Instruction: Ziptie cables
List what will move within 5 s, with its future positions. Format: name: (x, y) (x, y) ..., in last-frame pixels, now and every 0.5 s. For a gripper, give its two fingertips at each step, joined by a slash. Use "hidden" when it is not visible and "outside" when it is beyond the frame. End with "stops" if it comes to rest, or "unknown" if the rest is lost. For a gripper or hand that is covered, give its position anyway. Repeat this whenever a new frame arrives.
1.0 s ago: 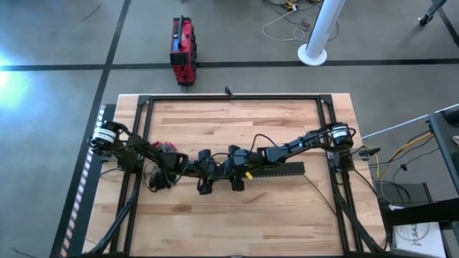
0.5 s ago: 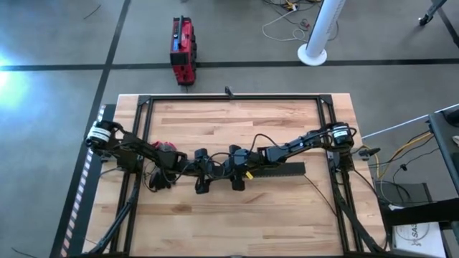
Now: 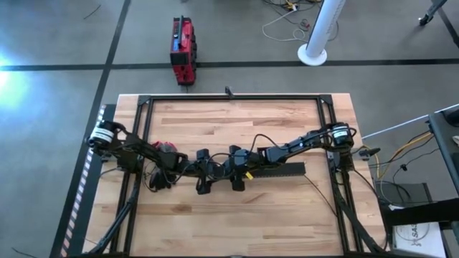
left gripper: (224, 171)/(224, 174) (224, 171)/(224, 174) (224, 171)/(224, 174) (224, 171)/(224, 174) (224, 171)/(224, 174) (220, 167)/(220, 176) (213, 158)/(214, 175) (211, 150)/(212, 169) (206, 132)/(210, 151) (191, 124)/(196, 141) (177, 127)/(181, 143)
right gripper: (219, 171)/(219, 173) (219, 170)/(219, 173) (218, 170)/(218, 173) (218, 170)/(218, 173) (218, 170)/(218, 173) (217, 163)/(217, 174) (227, 151)/(228, 167) (250, 139)/(249, 155) (273, 132)/(271, 146) (287, 131)/(285, 144) (294, 132)/(291, 146)

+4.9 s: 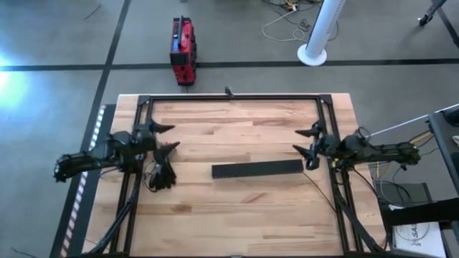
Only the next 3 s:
left gripper: (176, 126)/(180, 142) (180, 130)/(185, 146) (182, 140)/(184, 156) (183, 141)/(185, 157) (183, 142)/(186, 159) stops
right gripper: (295, 131)/(292, 145) (290, 135)/(288, 150) (286, 138)/(284, 153) (288, 134)/(284, 147) (288, 134)/(284, 147) (287, 139)/(285, 153) (284, 145)/(286, 160)

